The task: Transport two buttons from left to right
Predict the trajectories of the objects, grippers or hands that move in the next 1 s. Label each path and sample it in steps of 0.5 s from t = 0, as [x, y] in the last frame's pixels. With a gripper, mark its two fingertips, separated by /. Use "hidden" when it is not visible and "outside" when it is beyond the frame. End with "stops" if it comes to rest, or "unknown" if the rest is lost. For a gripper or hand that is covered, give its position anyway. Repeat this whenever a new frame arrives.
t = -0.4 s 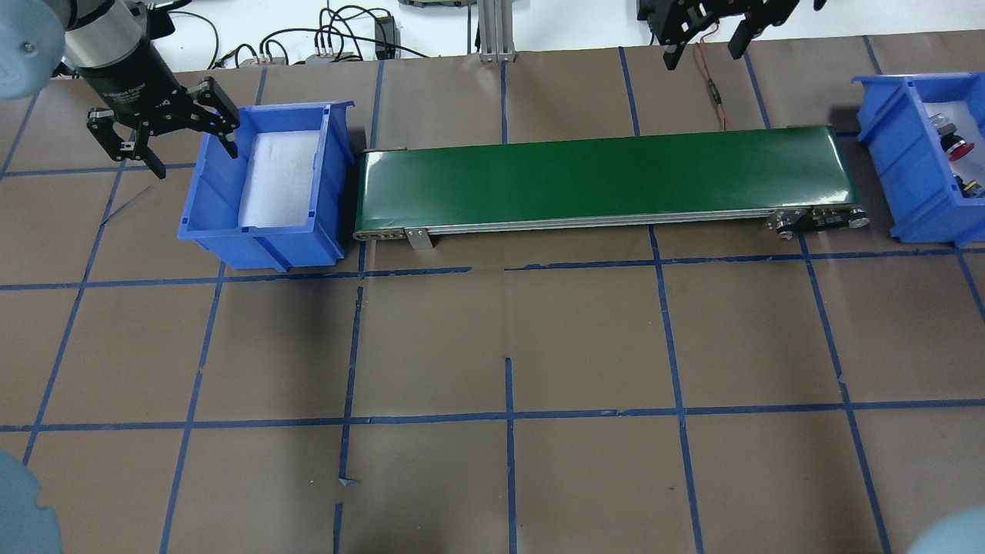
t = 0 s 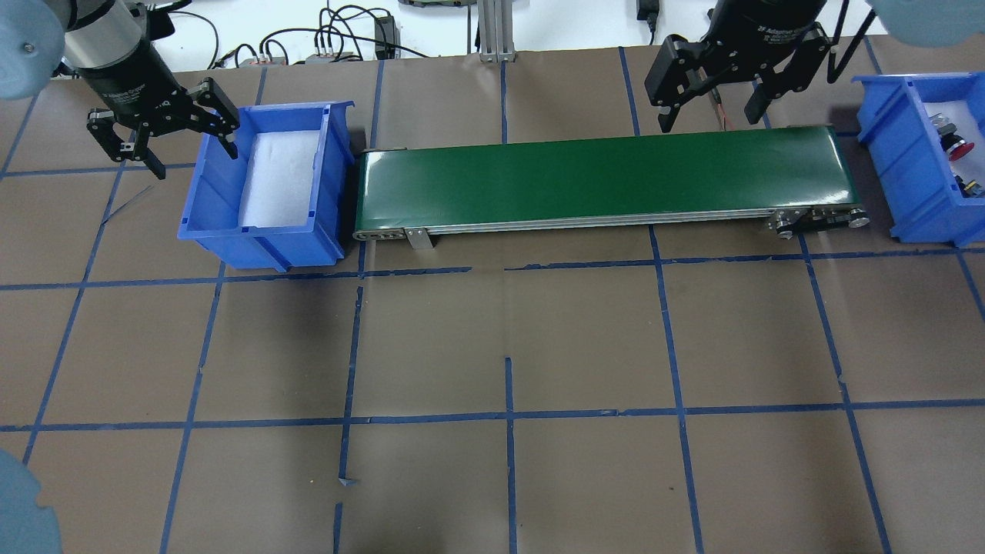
robot's right gripper: [666, 124]/[746, 117] [682, 170]/[765, 161] [687, 177]/[771, 166]

